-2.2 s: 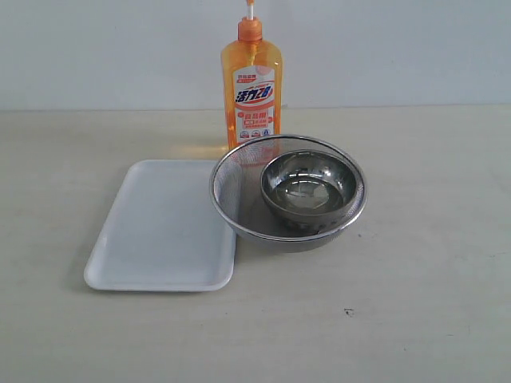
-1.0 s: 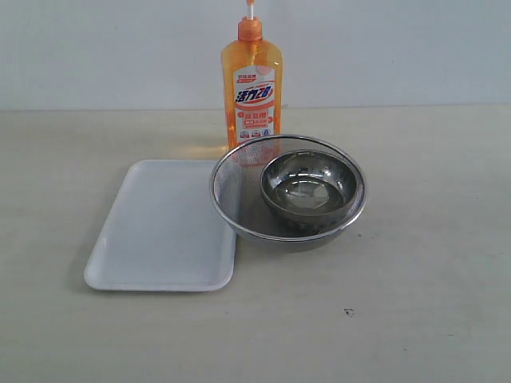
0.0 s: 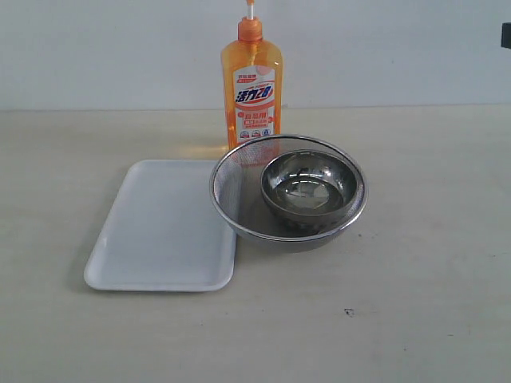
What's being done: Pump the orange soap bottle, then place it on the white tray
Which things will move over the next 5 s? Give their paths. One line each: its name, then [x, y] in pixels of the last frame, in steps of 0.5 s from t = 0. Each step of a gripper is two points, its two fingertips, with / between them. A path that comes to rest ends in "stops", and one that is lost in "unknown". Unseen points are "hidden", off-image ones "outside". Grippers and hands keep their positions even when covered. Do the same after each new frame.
robot's right gripper: outside outside [484, 33]/[484, 33] [461, 75]/[461, 75] [383, 84]/[383, 84] [333, 60]/[333, 60] [356, 76]/[356, 76] [326, 58]/[326, 58] [299, 60]/[299, 60] [300, 59]/[300, 59] [306, 52]/[306, 52]

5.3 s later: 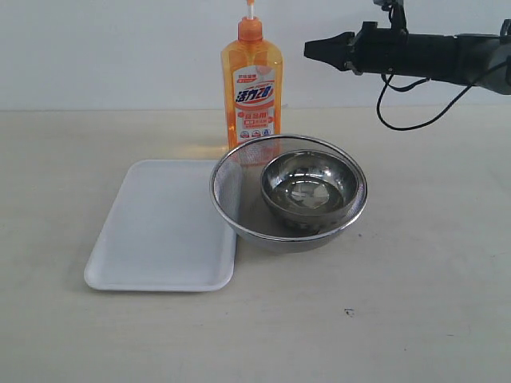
orange soap pump bottle: [252, 92] [252, 92] [252, 92] [250, 89] [246, 82] stops
robot's right gripper: [305, 47]/[305, 47] [292, 48]/[313, 46] [288, 93]/[303, 60] [266, 103]/[281, 59] [267, 76]/[276, 62] [296, 75]/[305, 66] [305, 67]/[314, 62] [304, 67]/[313, 62] [305, 67]/[312, 63] [308, 66]/[308, 66] [299, 70]/[299, 70]

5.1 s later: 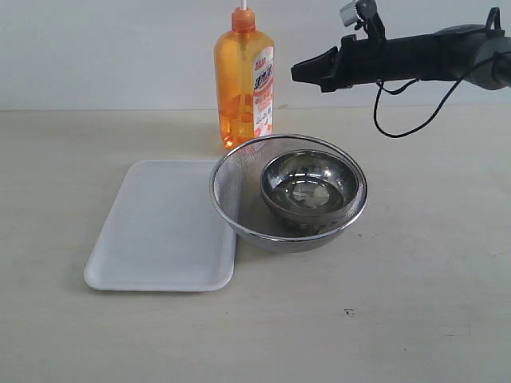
orange soap pump bottle: [244, 81] [244, 81] [244, 81] [245, 81] [245, 81] [247, 81] [253, 85] [254, 91] [255, 92] [257, 92] [266, 93]
robot's left gripper: outside [95, 50]/[98, 50] [172, 32]/[174, 33] [199, 46]/[201, 47] [207, 52]/[209, 53] [220, 56]/[223, 57] [230, 57]/[232, 58] [232, 67]/[234, 67] [220, 69]/[222, 69] [223, 78]/[225, 78] [243, 94]/[245, 95]
robot's right gripper: [292, 72]/[292, 72] [297, 72]/[297, 72] [298, 70]/[299, 70] [283, 72]/[283, 72] [279, 75]/[279, 75] [285, 47]/[285, 47] [280, 57]/[280, 57] [279, 63]/[279, 63] [283, 80]/[283, 80] [283, 68]/[283, 68] [285, 63]/[285, 63]

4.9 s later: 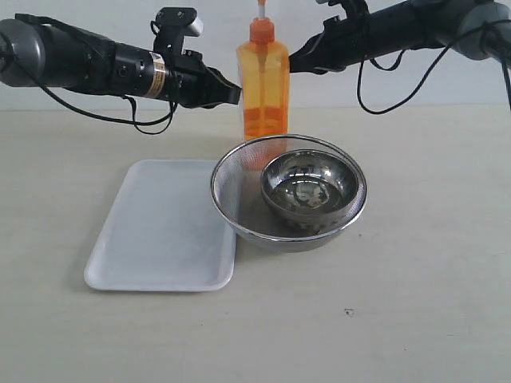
orange soap pump bottle: [264, 93] [274, 94] [275, 95] [275, 95] [275, 95] [274, 95] [272, 95] [272, 95] [272, 95] [274, 96] [276, 99]
metal mesh strainer: [288, 192] [291, 196] [291, 196] [291, 196] [291, 196] [291, 196] [291, 196] [291, 196] [291, 196] [292, 198] [293, 202]
robot's left gripper: [239, 93]/[241, 94] [267, 101]/[269, 102] [277, 77]/[279, 78] [205, 51]/[206, 52] [183, 46]/[185, 47] [189, 59]/[190, 59] [205, 42]/[207, 43] [222, 43]/[224, 44] [253, 52]/[255, 53] [255, 56]/[257, 56] [257, 62]/[258, 62]
robot's right gripper: [285, 65]/[285, 65] [286, 59]/[286, 59] [308, 57]/[308, 56] [334, 62]/[360, 51] [298, 73]/[336, 69] [276, 88]/[312, 75] [262, 83]/[298, 70] [258, 90]/[295, 78] [258, 86]/[295, 74] [255, 80]/[292, 70] [254, 78]/[292, 68]

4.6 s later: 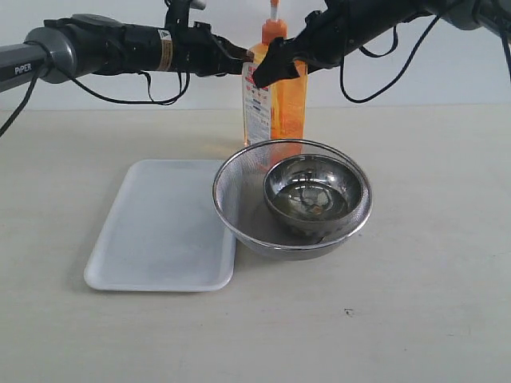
robot's left gripper: [253, 57]/[255, 57] [259, 63]/[261, 64] [245, 63]/[246, 63] [238, 63]/[239, 63] [239, 63]/[240, 63] [240, 63]/[241, 64] [240, 63]/[241, 64] [244, 62]/[245, 62] [252, 75]/[253, 76] [242, 76]/[243, 76] [219, 68]/[220, 68]
robot's right gripper: [254, 80]/[292, 70] [254, 79]/[292, 69] [259, 98]/[292, 82] [257, 101]/[289, 85] [265, 127]/[295, 109] [262, 122]/[292, 106] [266, 119]/[287, 108] [266, 118]/[287, 107] [265, 110]/[287, 98] stops

